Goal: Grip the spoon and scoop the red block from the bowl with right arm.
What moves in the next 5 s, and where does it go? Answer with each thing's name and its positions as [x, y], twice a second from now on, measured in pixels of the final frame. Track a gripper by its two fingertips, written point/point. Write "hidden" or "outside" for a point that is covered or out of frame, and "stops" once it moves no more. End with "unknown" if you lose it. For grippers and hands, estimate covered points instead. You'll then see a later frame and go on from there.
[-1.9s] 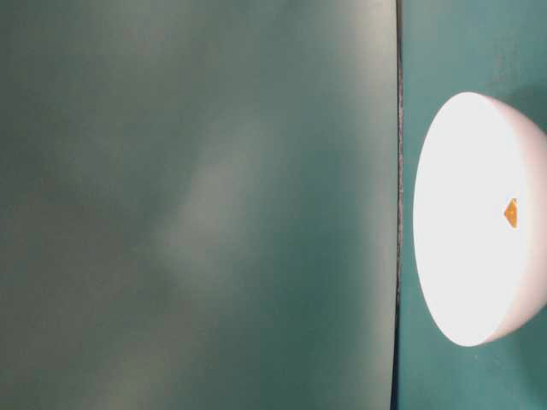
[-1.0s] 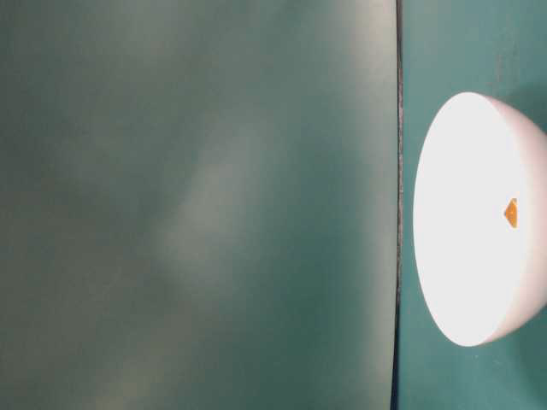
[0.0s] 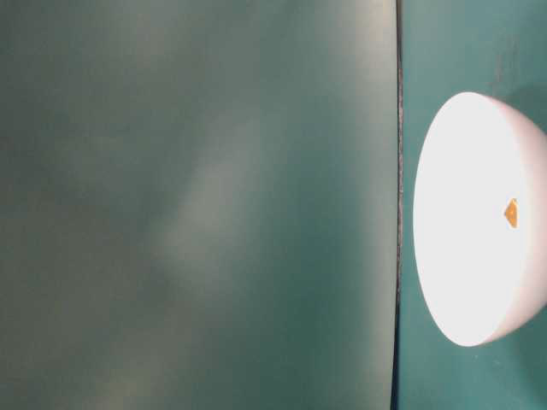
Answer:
red plastic spoon: hidden hidden hidden hidden hidden hidden hidden hidden hidden [286, 13] [233, 45]

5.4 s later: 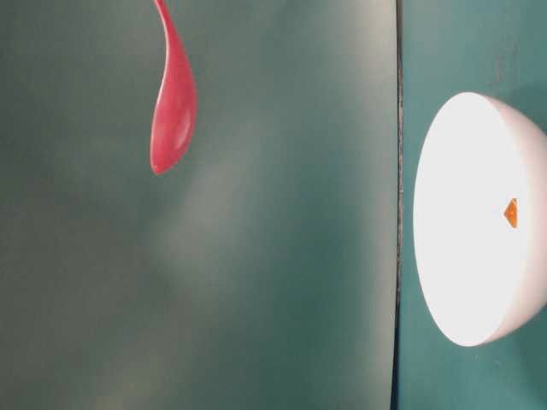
red plastic spoon: [177, 79] [186, 98] [233, 107] [332, 116] [408, 119] [449, 126] [467, 133] [480, 157] [477, 174] [470, 192] [463, 222]
small red block: [518, 214] [518, 214] [518, 214] [518, 214] [518, 214] [518, 214] [519, 222] [517, 241] [513, 258] [507, 276] [495, 298]
robot's right gripper: outside outside/[132, 1] outside/[191, 8] [258, 52]/[275, 55] [329, 78]/[330, 78] [376, 89]/[369, 88] [393, 97]/[385, 95] [407, 116]/[397, 112] [405, 137]/[395, 131] [404, 149]/[394, 142] [394, 189]/[385, 178]

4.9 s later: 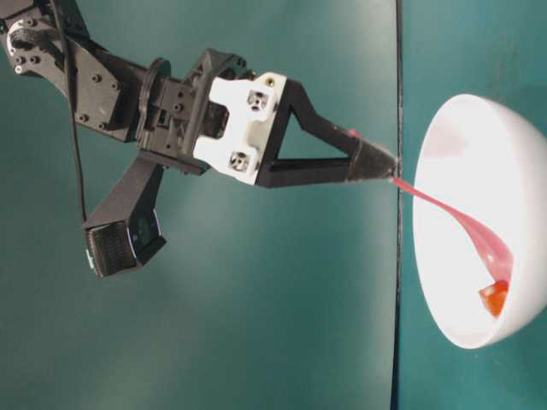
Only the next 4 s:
red plastic spoon: [464, 222] [460, 222] [438, 226] [405, 226] [355, 218] [306, 204] [258, 189] [221, 177] [203, 171]
small red block: [495, 299] [493, 295] [469, 299] [429, 300] [367, 287] [313, 269] [262, 249] [222, 234] [204, 229]
robot's right gripper: [396, 186]/[387, 176] [394, 189]/[385, 178] [373, 192]/[367, 180] [337, 183]/[337, 173] [302, 155]/[306, 149] [298, 96]/[302, 98] [310, 79]/[313, 84] [141, 68]/[167, 79] [139, 66]/[166, 78]

